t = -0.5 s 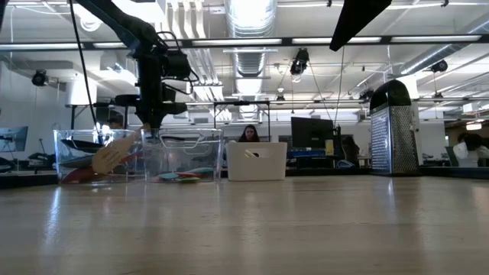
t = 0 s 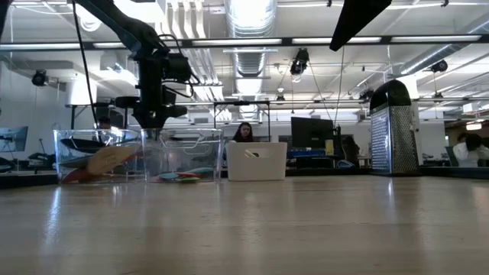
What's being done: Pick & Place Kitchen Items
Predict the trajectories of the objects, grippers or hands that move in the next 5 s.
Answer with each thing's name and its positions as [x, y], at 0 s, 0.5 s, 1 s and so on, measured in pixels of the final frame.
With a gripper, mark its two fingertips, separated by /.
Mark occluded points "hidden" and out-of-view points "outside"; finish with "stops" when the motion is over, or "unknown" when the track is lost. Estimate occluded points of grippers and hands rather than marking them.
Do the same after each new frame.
wooden spoon: [114, 157] [117, 162] [119, 166] stops
robot's left gripper: [149, 136]/[155, 137] [150, 111]/[158, 112] [175, 68]/[178, 64] outside outside [115, 54]/[114, 53] [118, 87]/[118, 87] [126, 107]/[124, 106] [123, 100]/[121, 99] [118, 74]/[117, 73] [119, 74]/[117, 73]
robot's right gripper: [333, 50]/[337, 47] [333, 46]/[337, 44] [331, 34]/[334, 34] [329, 4]/[329, 7] outside [367, 19]/[366, 19] [362, 46]/[362, 46] [356, 70]/[355, 70] [361, 62]/[361, 62] [373, 51]/[372, 51] [379, 67]/[378, 67]

